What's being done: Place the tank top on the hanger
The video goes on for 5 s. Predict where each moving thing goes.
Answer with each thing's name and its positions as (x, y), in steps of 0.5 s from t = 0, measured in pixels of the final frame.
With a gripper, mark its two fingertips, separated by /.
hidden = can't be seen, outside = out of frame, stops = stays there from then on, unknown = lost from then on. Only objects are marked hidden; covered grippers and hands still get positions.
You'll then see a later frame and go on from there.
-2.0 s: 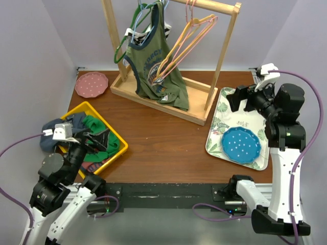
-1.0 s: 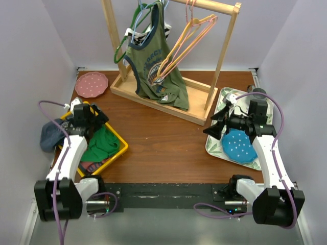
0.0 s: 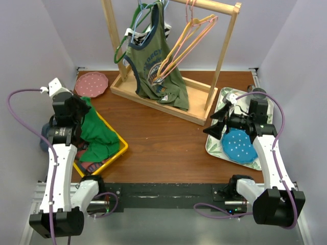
green tank top: (98, 134) (100, 118) (119, 100) (137, 99) (162, 127) (172, 145) (172, 145) (172, 145) (174, 146) (177, 147) (178, 148)
robot's left gripper: (84, 101)/(84, 101) (85, 64)/(85, 64) (106, 41)/(106, 41) (125, 38)/(125, 38) (172, 78)/(172, 78) (153, 160)/(159, 163) (138, 149)/(149, 151) (145, 151)/(153, 153) (154, 153)/(154, 153) (150, 157)/(156, 159) (159, 164)/(166, 167)
robot's right gripper: (203, 130)/(210, 117) (203, 130)/(210, 116) (203, 130)/(210, 116) (203, 130)/(210, 117) (203, 130)/(210, 117) (202, 135)/(208, 121) (181, 144)/(181, 127) (176, 141)/(176, 139) (189, 150)/(189, 149) (205, 162)/(201, 148) (187, 146)/(189, 136)

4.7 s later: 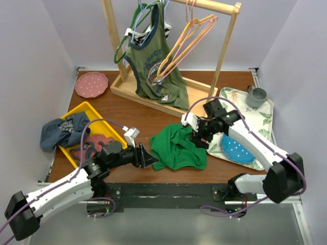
green tank top: (178, 148) (178, 148) (178, 148) (179, 147) (177, 148) (176, 149) (176, 148) (175, 133) (174, 122) (175, 147) (174, 148)
robot's left gripper: (152, 157)/(158, 160) (164, 164)/(172, 167) (166, 162)/(169, 163) (164, 160)/(164, 160) (157, 150)/(157, 150) (153, 159)/(153, 159) (153, 159)/(153, 159) (149, 130)/(149, 130) (139, 105)/(139, 105) (145, 143)/(146, 143) (148, 115)/(164, 122)
robot's right gripper: (196, 147)/(198, 134) (187, 151)/(190, 141) (192, 147)/(193, 142) (196, 142)/(197, 139) (190, 125)/(192, 121) (188, 153)/(190, 145) (194, 140)/(194, 140) (195, 96)/(196, 95) (213, 86)/(213, 85) (194, 138)/(195, 137) (194, 136)/(201, 123)

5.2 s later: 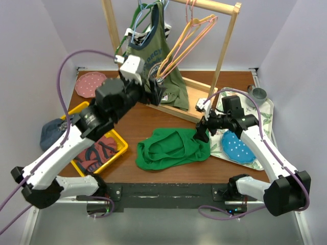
yellow hanger: (185, 45) (185, 45) (185, 45) (188, 42) (187, 40) (187, 39) (178, 37) (172, 49) (157, 66) (133, 85) (148, 106)
pink wire hanger: (182, 44) (182, 44) (182, 44) (188, 41) (187, 39) (185, 41) (181, 40) stops
robot's left gripper: (147, 81)/(165, 87) (156, 56)/(168, 60) (163, 61)/(168, 63) (168, 63)/(169, 63) (170, 64)/(170, 64) (168, 60)/(168, 60) (162, 57)/(162, 57) (152, 75)/(152, 75) (136, 96)/(136, 96) (112, 122)/(112, 122) (117, 139)/(117, 139)
robot's right gripper: (193, 137)/(200, 123) (194, 139)/(199, 125) (194, 140)/(199, 125) (194, 140)/(199, 125) (194, 140)/(199, 126) (194, 141)/(199, 126) (194, 141)/(199, 126) (194, 141)/(199, 127) (195, 145)/(199, 130) (199, 132)/(200, 112) (196, 114)/(195, 89)

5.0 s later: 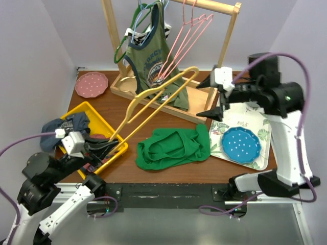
yellow hanger: (149, 107) (184, 130) (194, 131) (202, 137) (202, 141) (192, 140) (178, 143) (178, 141) (174, 143) (169, 142) (159, 141)
robot's left gripper: (119, 139)/(119, 139) (151, 143)/(151, 143) (152, 138)/(155, 143) (143, 148)/(150, 151) (149, 150)/(149, 150) (155, 143)/(155, 143) (158, 139)/(158, 139) (143, 130)/(154, 144) (160, 140)/(163, 150) (154, 152)/(154, 152) (148, 151)/(149, 151)
robot's right gripper: (197, 114)/(197, 87) (197, 130)/(197, 108) (189, 131)/(189, 131) (201, 135)/(201, 134) (198, 139)/(198, 138) (188, 136)/(188, 136) (177, 140)/(176, 139) (179, 137)/(179, 136) (176, 140)/(176, 140) (185, 130)/(185, 113) (192, 138)/(195, 123)

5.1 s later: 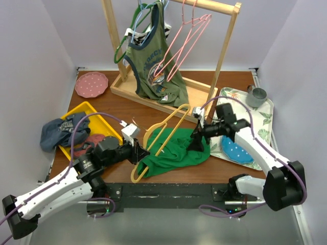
green tank top: (174, 150) (173, 151) (173, 151) (174, 150) (176, 143) (178, 138) (180, 135) (182, 134) (180, 136) (177, 140) (171, 137)
yellow hanger: (158, 140) (150, 143) (146, 143) (146, 143) (154, 137) (159, 134) (163, 130) (165, 128) (161, 131) (159, 131) (156, 126)
robot's left gripper: (149, 151)/(149, 151) (143, 156)/(143, 156) (141, 154)/(142, 154) (140, 154)/(140, 155) (145, 151)/(146, 151) (148, 148)/(149, 149) (151, 141)/(152, 141) (152, 139)/(152, 139) (152, 141)/(152, 142) (145, 141)/(146, 141) (143, 129)/(143, 130)
robot's right gripper: (187, 148)/(190, 137) (167, 150)/(172, 139) (168, 147)/(172, 139) (178, 131)/(178, 131) (191, 107)/(191, 107) (195, 102)/(195, 102) (202, 97)/(202, 97) (205, 96)/(205, 96) (195, 103)/(195, 102) (197, 111)/(207, 99) (197, 124)/(204, 111)

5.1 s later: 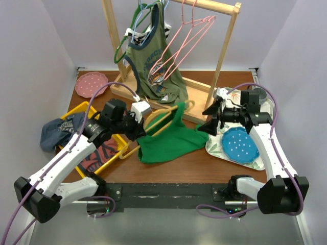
green tank top: (170, 137) (176, 148) (176, 150) (176, 149) (175, 148) (174, 148) (175, 148) (175, 146) (170, 136) (166, 119) (162, 104)
yellow hanger: (156, 125) (173, 156) (174, 159) (172, 156) (170, 152) (169, 152) (174, 153) (172, 142) (155, 121) (147, 99) (146, 82)
robot's left gripper: (145, 133)/(146, 133) (158, 159)/(158, 159) (159, 162)/(160, 163) (158, 158)/(158, 159) (157, 156)/(157, 156) (156, 156)/(156, 157) (153, 149)/(154, 163) (152, 152)/(152, 152) (137, 136)/(137, 136) (134, 112)/(134, 112) (135, 98)/(135, 98)
robot's right gripper: (198, 128)/(202, 114) (190, 142)/(183, 121) (179, 145)/(168, 127) (172, 141)/(172, 140) (177, 139)/(174, 122) (178, 153)/(178, 152) (184, 147)/(183, 146) (188, 146)/(186, 141) (205, 112)/(210, 97) (201, 122)/(203, 109) (201, 122)/(203, 108)

